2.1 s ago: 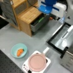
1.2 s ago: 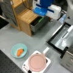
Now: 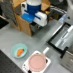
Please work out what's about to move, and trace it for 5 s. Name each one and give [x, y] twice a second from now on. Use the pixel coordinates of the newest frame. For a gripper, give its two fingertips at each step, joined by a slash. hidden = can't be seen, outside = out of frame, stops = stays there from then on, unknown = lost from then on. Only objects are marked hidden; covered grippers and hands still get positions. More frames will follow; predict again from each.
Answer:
gripper: [30, 22]/[38, 27] [25, 26]/[33, 31] [20, 31]/[27, 37] [17, 37]/[25, 43] [16, 42]/[24, 47] [17, 44]/[24, 49] [17, 45]/[24, 50] stops

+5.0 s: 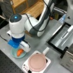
orange toy carrot: [20, 52] [20, 52] [20, 52] [20, 52] [20, 52] [20, 52] [20, 52] [20, 52] [20, 52] [19, 51] [20, 47]
gripper: [17, 45]/[24, 50] [17, 45]/[24, 50] [17, 45]/[24, 50] [17, 45]/[24, 50] [18, 46]/[24, 52] [17, 47]/[24, 52] [17, 48]/[24, 53] [18, 49]/[23, 53] [19, 50]/[22, 53] [18, 48]/[21, 51] [19, 44]/[22, 47]

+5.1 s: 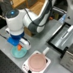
orange toy carrot: [20, 46] [24, 49] [28, 54] [32, 58] [35, 63] [35, 64] [35, 64] [36, 64] stops
gripper: [19, 44]/[22, 46] [23, 47]/[26, 49] [28, 50]/[31, 53] [33, 54]/[36, 57] [34, 58]/[38, 61] [33, 60]/[37, 64] [33, 60]/[38, 65] [32, 59]/[40, 66] [32, 57]/[40, 64] [29, 54]/[38, 60] [23, 50]/[32, 55]

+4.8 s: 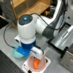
teal bowl: [19, 51] [19, 51] [19, 51] [19, 51] [19, 51] [19, 51] [19, 51] [19, 51] [19, 51] [20, 51] [21, 52]
gripper: [26, 52]/[35, 58] [20, 47]/[28, 52] [18, 45]/[26, 49] [15, 42]/[22, 45] [10, 39]/[18, 43] [9, 43]/[17, 46] [10, 46]/[17, 50] [12, 49]/[19, 52] [12, 49]/[19, 52] [13, 49]/[18, 51] [16, 51]/[16, 51]

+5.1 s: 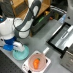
teal bowl: [21, 52] [21, 51] [21, 50] [23, 49] [25, 48] [28, 47] [34, 47] [38, 44] [45, 38] [47, 36] [49, 33]
gripper: [16, 51]/[16, 51] [16, 50]/[16, 51] [16, 48]/[16, 48] [17, 46]/[17, 46] [18, 45]/[19, 45] [23, 46]/[23, 46] [28, 46]/[28, 46] [32, 43]/[32, 43] [39, 36]/[39, 36] [42, 32]/[42, 32] [43, 31]/[43, 31]

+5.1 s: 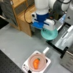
teal bowl: [49, 33] [55, 32] [62, 32] [68, 30] [72, 30] [72, 31] [72, 33] [71, 34] stops
gripper: [43, 30]/[44, 30] [46, 29]/[47, 29] [55, 29]/[55, 30] [61, 27]/[61, 27] [65, 27]/[65, 27] [67, 28]/[67, 28] [65, 31]/[65, 31] [65, 32]/[65, 32] stops

